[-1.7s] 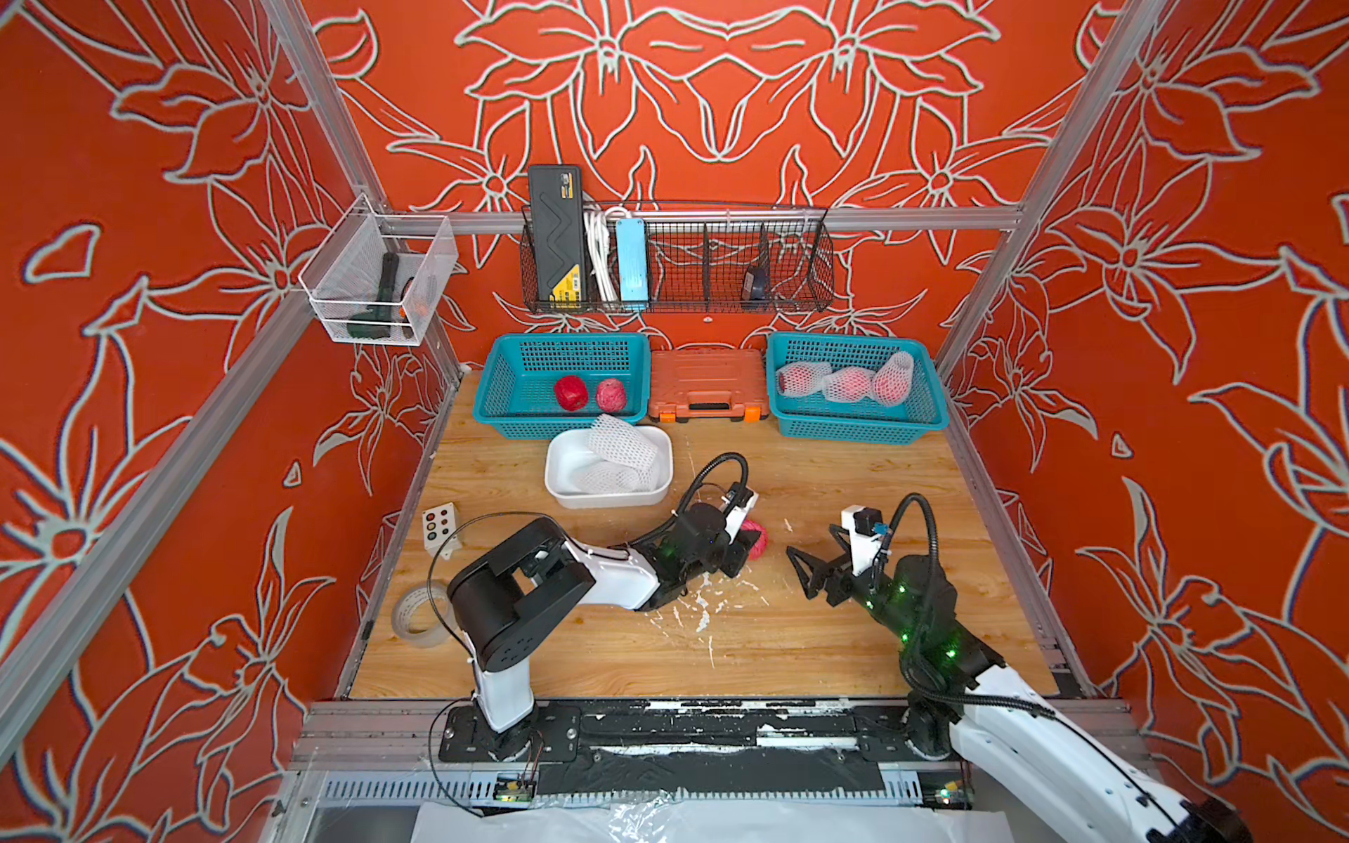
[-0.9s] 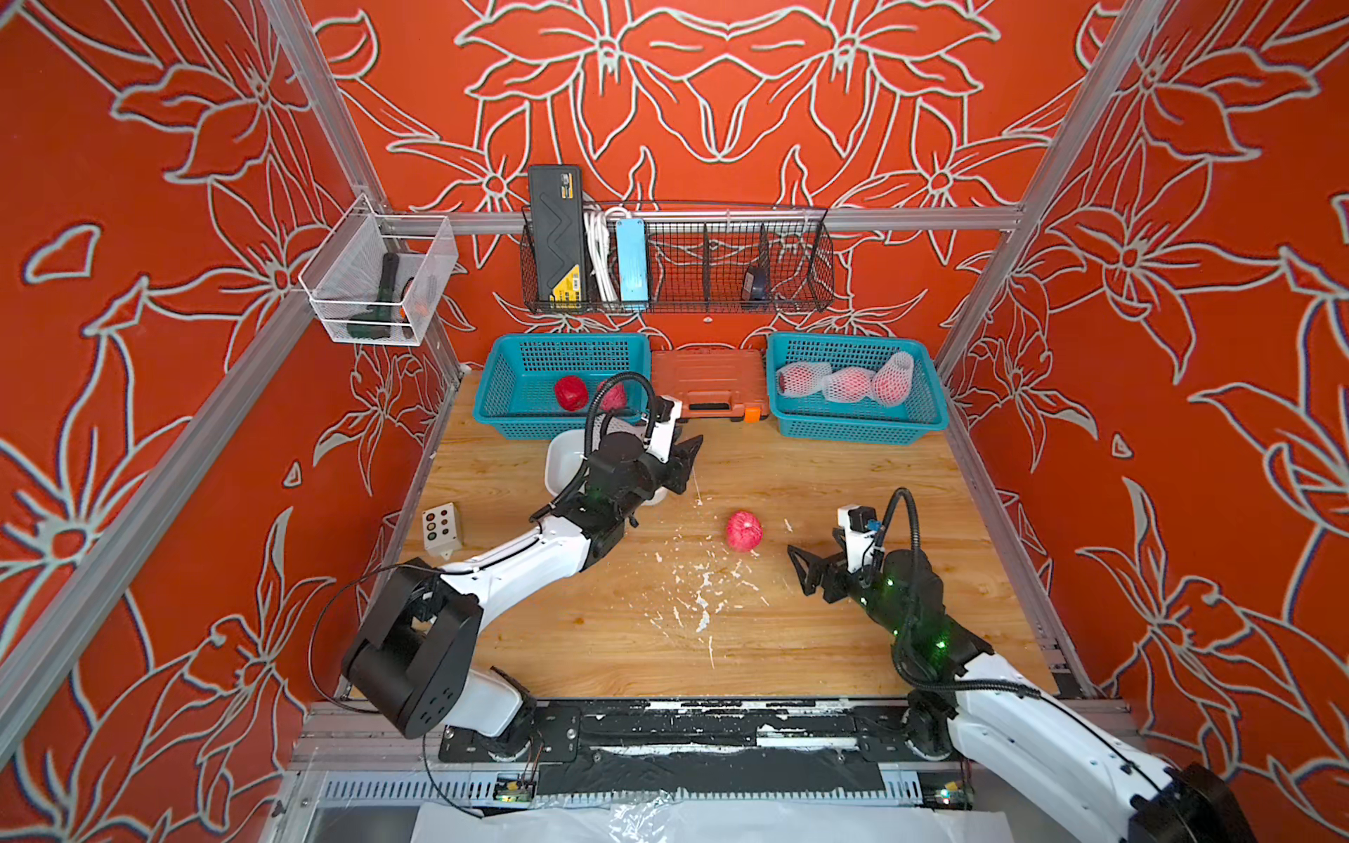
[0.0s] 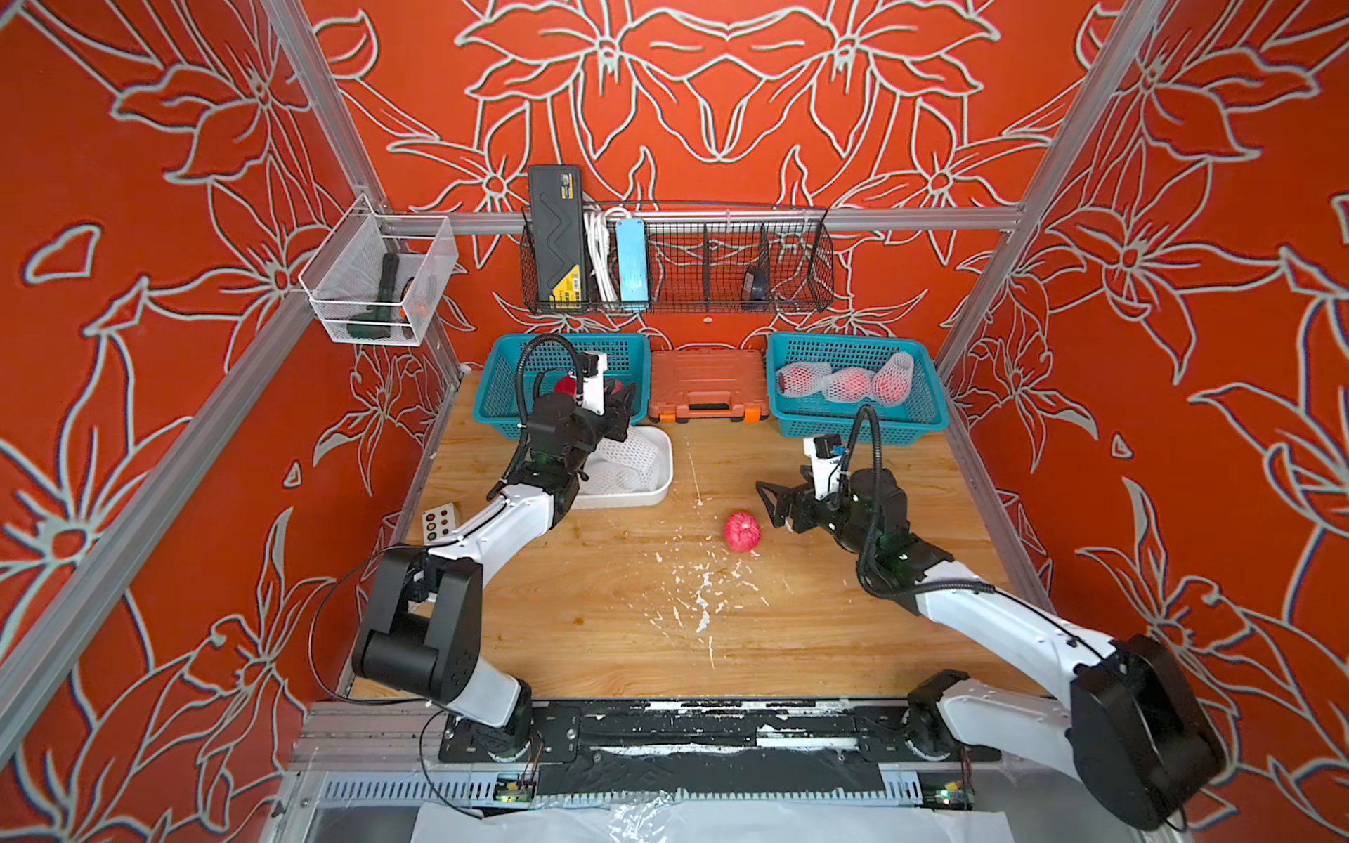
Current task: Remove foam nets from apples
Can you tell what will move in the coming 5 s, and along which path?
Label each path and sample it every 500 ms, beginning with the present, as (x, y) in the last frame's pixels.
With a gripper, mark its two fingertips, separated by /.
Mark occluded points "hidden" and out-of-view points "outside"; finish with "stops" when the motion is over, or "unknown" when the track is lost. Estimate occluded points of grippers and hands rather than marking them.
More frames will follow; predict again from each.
robot's left gripper: (616, 381)/(634, 386) (619, 370)/(637, 375) (628, 371)/(645, 375) (634, 369)/(650, 372) (646, 379)/(683, 392) (714, 508)/(751, 542) (729, 512)/(766, 549) (731, 519)/(767, 554) (739, 511)/(776, 544) (745, 514)/(771, 538) (747, 516)/(768, 536)
robot's right gripper: (757, 485)/(798, 470) (727, 487)/(763, 475) (727, 496)/(763, 486) (727, 497)/(761, 486) (741, 500)/(778, 487) (785, 535)/(826, 517) (792, 523)/(835, 507) (794, 522)/(838, 507) stops

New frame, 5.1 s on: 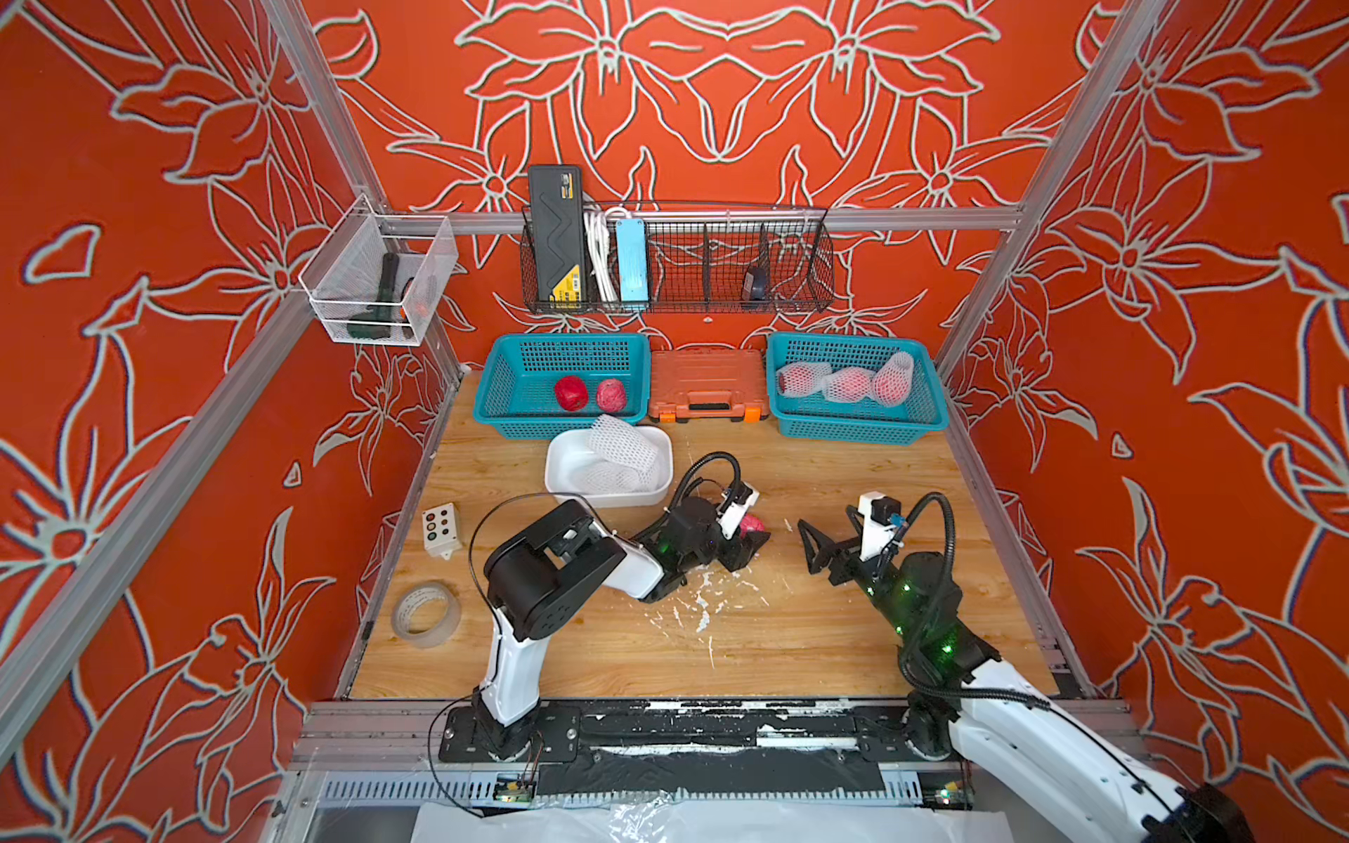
pinkish-red apple: (748, 531) (733, 485) hidden hidden hidden hidden (529, 396) stops
robot's left gripper: (747, 516)/(768, 535) (734, 467)/(755, 485) (612, 373)/(638, 380) (543, 359)/(568, 358) (529, 355)/(553, 352) (523, 362)/(559, 357) (516, 354)/(557, 348) (587, 380)/(630, 384) (713, 432)/(754, 463) (730, 452)/(767, 486) (732, 458)/(768, 492)
robot's right gripper: (801, 521)/(846, 509) (806, 520)/(854, 509) (807, 520)/(854, 509) (807, 520)/(854, 509) (805, 520)/(852, 509) (805, 519)/(852, 509) (799, 508)/(846, 498) (792, 401)/(841, 400) (847, 355)/(888, 367) (870, 363)/(911, 374) (875, 367)/(917, 380)

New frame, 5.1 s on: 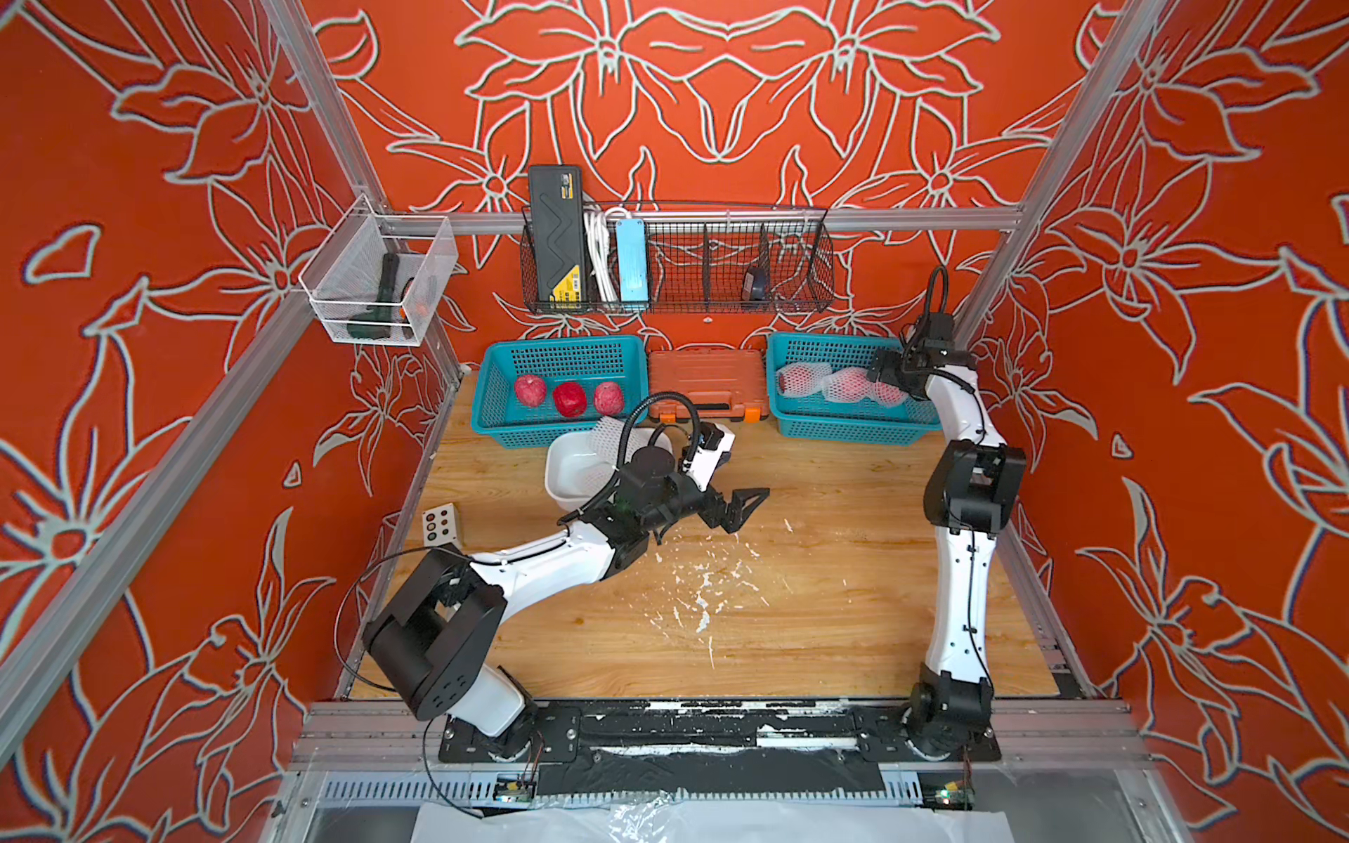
pinkish-red apple: (892, 388) (890, 386) (883, 375) (885, 374) (886, 374) (887, 369) (889, 380) (888, 378) (891, 362) stops
white foam net: (892, 384) (890, 381) (883, 375) (885, 374) (886, 374) (887, 369) (889, 376) (888, 375) (891, 361) stops
robot's right gripper: (873, 369)/(915, 383) (871, 377)/(903, 391) (874, 375)/(897, 386) (872, 372)/(902, 387) (870, 377)/(893, 391) (874, 380)/(889, 389) (891, 343)/(915, 356) (874, 372)/(908, 390) (873, 363)/(904, 386) (875, 359)/(900, 383) (877, 357)/(895, 376)

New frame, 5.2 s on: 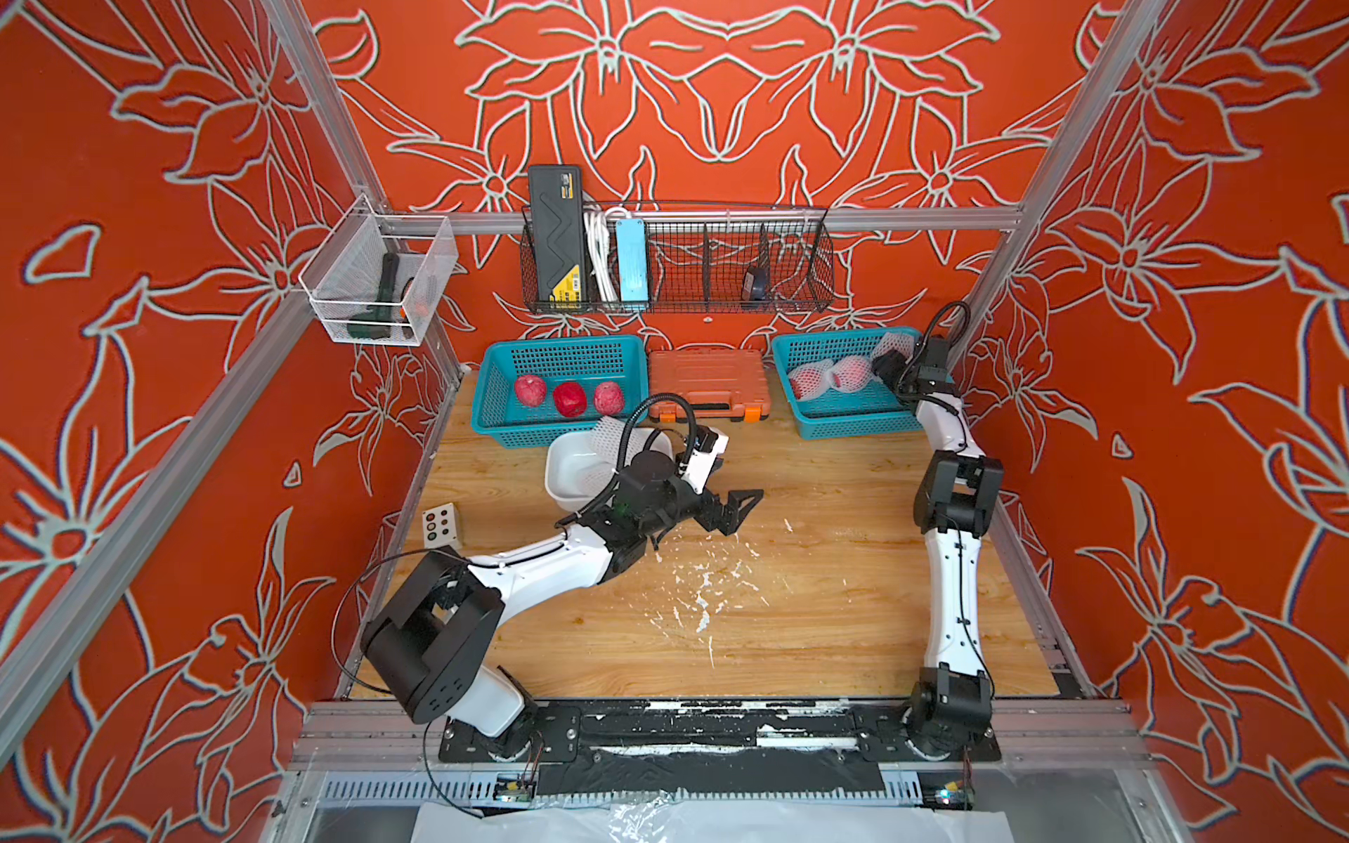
robot's right gripper: (876, 358)/(893, 376) (875, 362)/(891, 377) (885, 351)/(898, 361) (888, 344)/(910, 358) (882, 345)/(914, 363) (880, 354)/(908, 375) (867, 359)/(889, 377) (862, 356)/(883, 373) (862, 356)/(882, 373) (870, 343)/(890, 360) (881, 325)/(903, 341)

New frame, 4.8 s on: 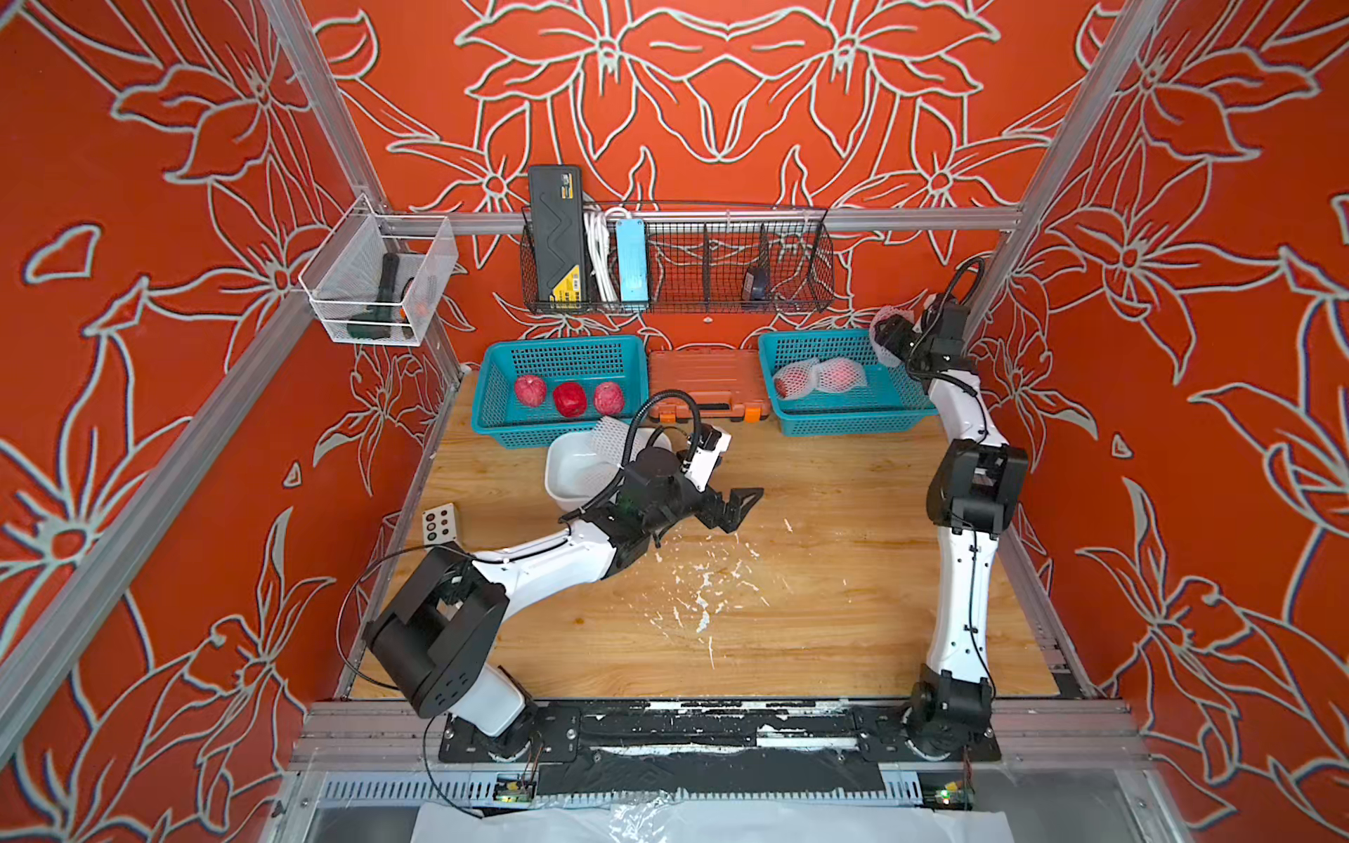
pinkish-red apple: (892, 333) (855, 386) (818, 438) (769, 521) (731, 531) (718, 529) (715, 527) (720, 530) (721, 531) (712, 529) (731, 521)
white foam net: (892, 337) (855, 391) (818, 445) (769, 525) (731, 533) (718, 529) (716, 527) (722, 530) (723, 531) (719, 531) (736, 523)
robot's left gripper: (724, 462)/(762, 492) (704, 475)/(743, 505) (661, 514)/(702, 545) (646, 510)/(685, 540) (668, 515)/(702, 544) (666, 515)/(700, 543) (662, 512)/(698, 541) (658, 513)/(695, 542) (657, 516)/(693, 544) (651, 519)/(688, 548) (639, 514)/(679, 542)
robot's right gripper: (881, 322)/(903, 339) (880, 332)/(904, 347) (805, 448)/(831, 449) (758, 540)/(783, 527) (724, 552)/(750, 530) (711, 553)/(739, 529) (706, 536)/(743, 507) (739, 549)/(771, 538) (728, 549)/(748, 544) (734, 542)/(739, 541) (747, 526)/(749, 526)

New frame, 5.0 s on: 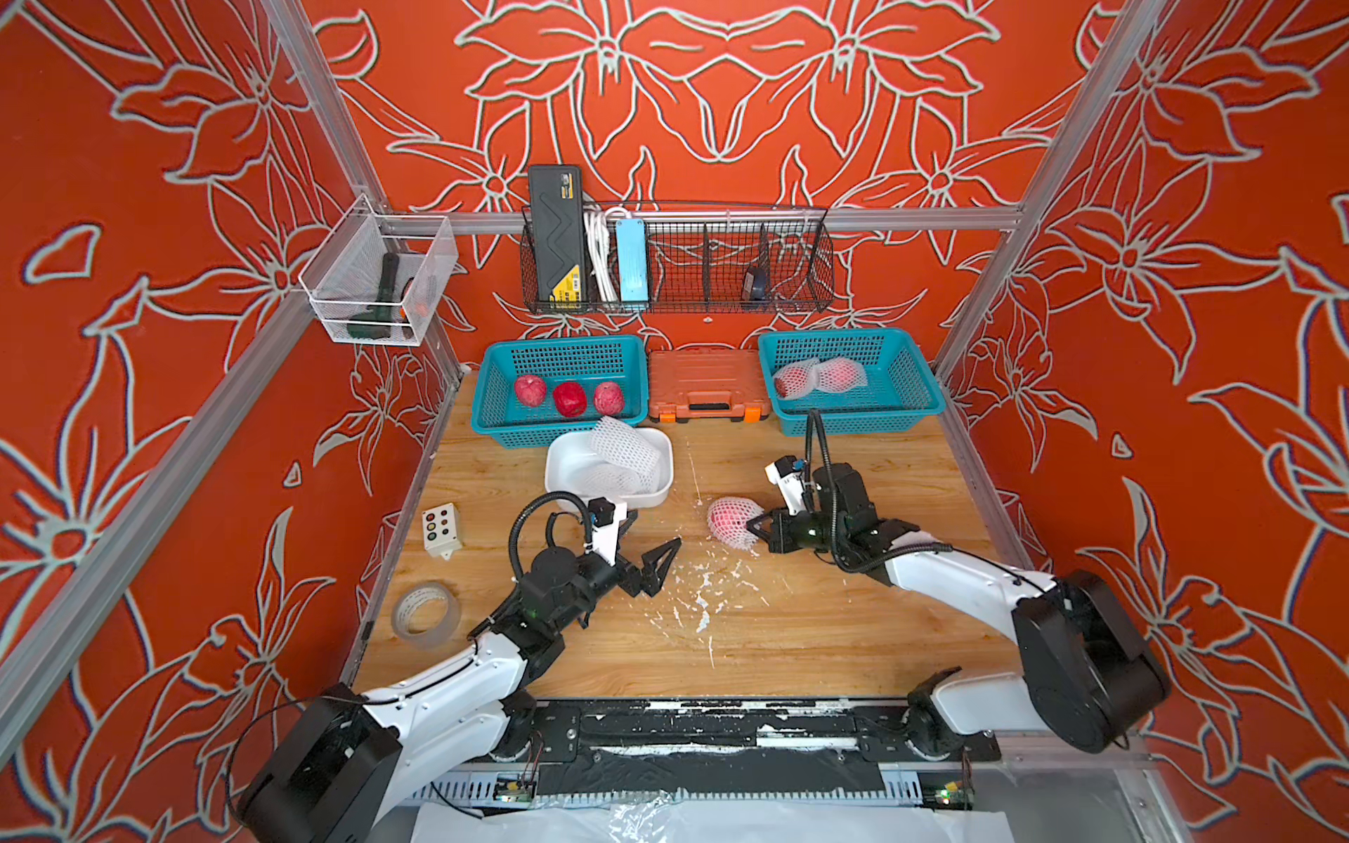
white foam net: (736, 523) (733, 531) (731, 544) (725, 533) (723, 533) (723, 533) (723, 533) (725, 508) (721, 485) (674, 428) (622, 453)
robot's left gripper: (639, 514)/(679, 542) (636, 513)/(677, 540) (638, 516)/(679, 542) (639, 516)/(680, 541) (643, 513)/(683, 541) (644, 513)/(683, 541) (639, 510)/(680, 538) (623, 506)/(668, 527) (619, 475)/(665, 490) (583, 444)/(622, 443) (556, 434)/(597, 425)
robot's right gripper: (747, 526)/(749, 526) (746, 530)/(748, 530) (735, 547)/(749, 545) (728, 516)/(755, 505) (722, 551)/(753, 520) (708, 534)/(736, 507) (719, 512)/(721, 510) (728, 483)/(730, 482) (724, 462)/(726, 461) (674, 409)/(676, 408) (615, 431)/(617, 430)

